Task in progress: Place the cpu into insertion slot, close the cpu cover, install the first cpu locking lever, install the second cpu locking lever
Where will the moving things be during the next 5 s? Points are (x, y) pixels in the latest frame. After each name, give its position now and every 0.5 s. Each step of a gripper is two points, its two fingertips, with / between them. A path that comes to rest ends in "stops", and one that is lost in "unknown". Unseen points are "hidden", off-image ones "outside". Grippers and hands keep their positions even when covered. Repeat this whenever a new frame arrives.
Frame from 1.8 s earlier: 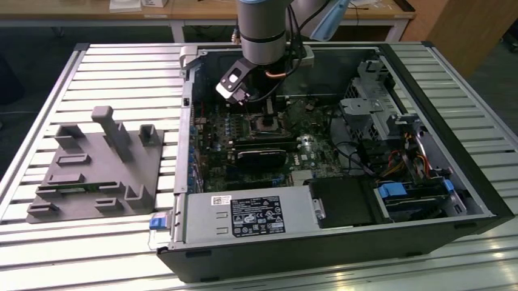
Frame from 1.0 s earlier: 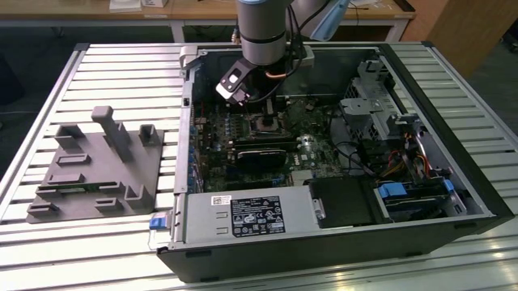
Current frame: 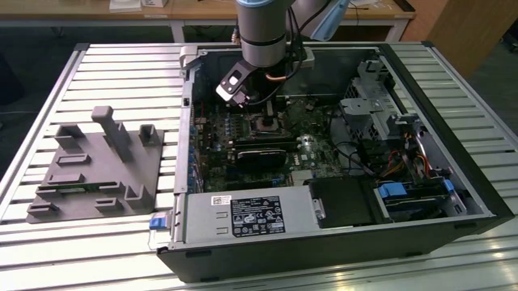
gripper: (269, 127)/(268, 127) (268, 127)/(268, 127) (268, 127)/(268, 127) (268, 128)/(268, 127) (268, 127)/(268, 127) (269, 125)/(269, 124) (269, 121)/(269, 121) (270, 117)/(270, 117) (270, 113)/(270, 113) (271, 109)/(271, 108) (272, 105)/(272, 104)

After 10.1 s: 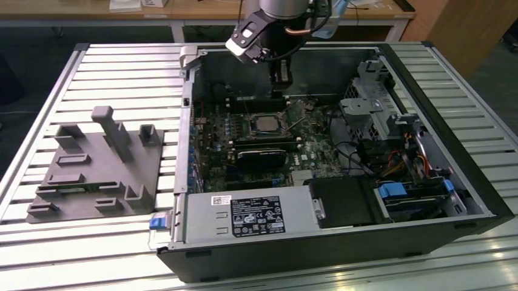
gripper: (276, 101)/(276, 101) (280, 101)/(280, 101) (284, 101)/(283, 101) (287, 101)/(287, 101) (290, 101)/(290, 100) (295, 100)/(295, 100) (298, 101)/(298, 100) (300, 102)/(300, 102) (302, 103)/(302, 103) (306, 105)/(305, 105) (309, 107)/(309, 106)

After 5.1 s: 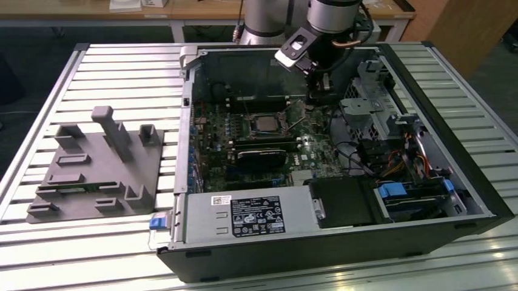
gripper: (310, 107)/(310, 107) (312, 109)/(312, 109) (312, 112)/(312, 111) (312, 114)/(312, 113) (312, 114)/(312, 113) (310, 114)/(310, 114) (308, 114)/(308, 114) (307, 114)/(307, 114) (305, 114)/(305, 114) (302, 114)/(302, 114) (298, 115)/(298, 114)

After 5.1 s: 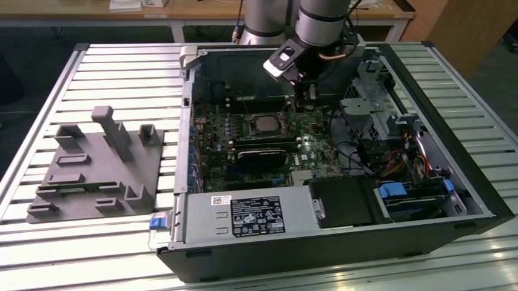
metal cpu socket cover: (287, 111) (283, 111) (279, 112) (273, 116) (267, 123) stops
gripper: (298, 115)/(298, 114) (294, 115)/(293, 115) (290, 115)/(290, 115) (286, 115)/(286, 115) (284, 116)/(283, 115) (283, 117)/(283, 117) (279, 119)/(279, 119) (276, 121)/(276, 120) (274, 121)/(274, 121) stops

